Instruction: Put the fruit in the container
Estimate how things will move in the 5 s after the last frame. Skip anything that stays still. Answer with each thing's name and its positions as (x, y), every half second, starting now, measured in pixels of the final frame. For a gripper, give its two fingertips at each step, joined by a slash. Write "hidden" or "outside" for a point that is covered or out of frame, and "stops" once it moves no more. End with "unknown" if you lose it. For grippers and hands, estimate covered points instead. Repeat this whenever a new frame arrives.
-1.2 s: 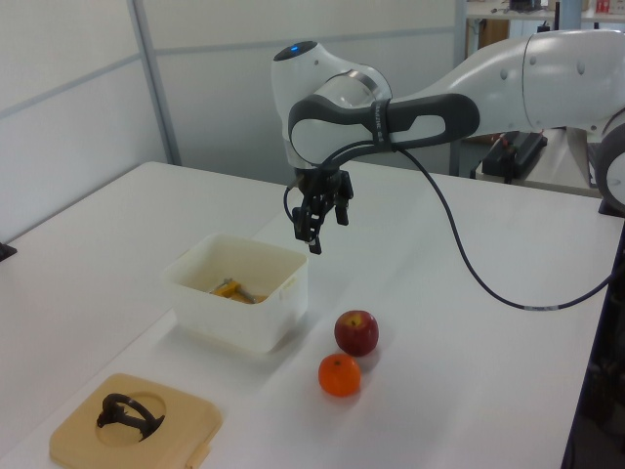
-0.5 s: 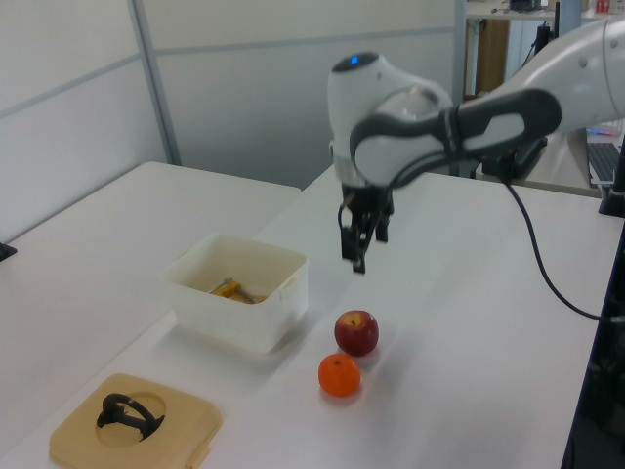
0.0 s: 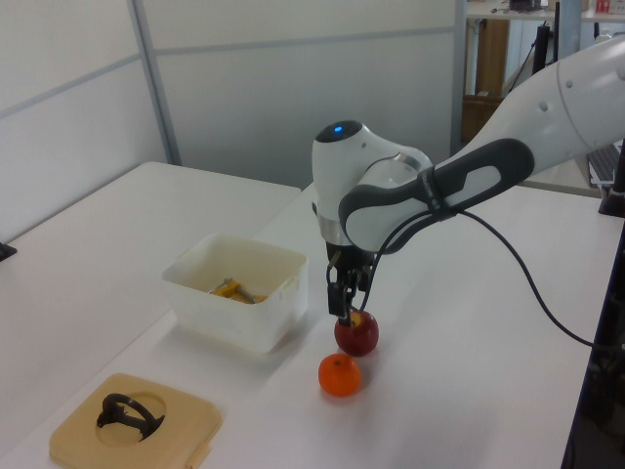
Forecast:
red apple: (356, 333) (356, 333) (354, 331) (321, 279) (286, 243) (273, 266) (276, 288) stops
orange: (339, 375) (339, 375) (339, 375) (339, 375) (339, 375) (339, 375) (339, 375) (339, 375) (339, 375) (339, 375) (327, 351)
gripper: (363, 292)/(346, 323) (364, 312)/(348, 344) (366, 318)/(353, 348) (331, 262)/(312, 287) (295, 235)/(270, 254) (287, 241)/(257, 260) (334, 263)/(308, 289) (358, 320)/(342, 355) (361, 351)/(350, 390) (342, 357)/(332, 395) (334, 349)/(326, 382)

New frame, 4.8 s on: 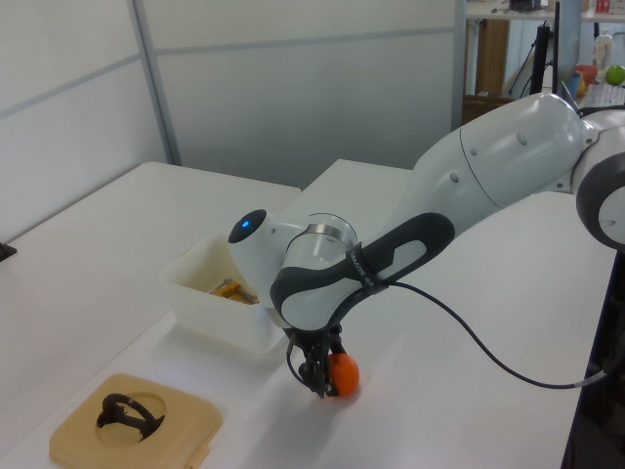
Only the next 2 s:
orange: (338, 374) (307, 310) (279, 269) (268, 269) hidden
gripper: (342, 360)/(334, 393) (313, 300)/(299, 328) (285, 252)/(263, 272) (285, 249)/(256, 271) (329, 220)/(303, 243)

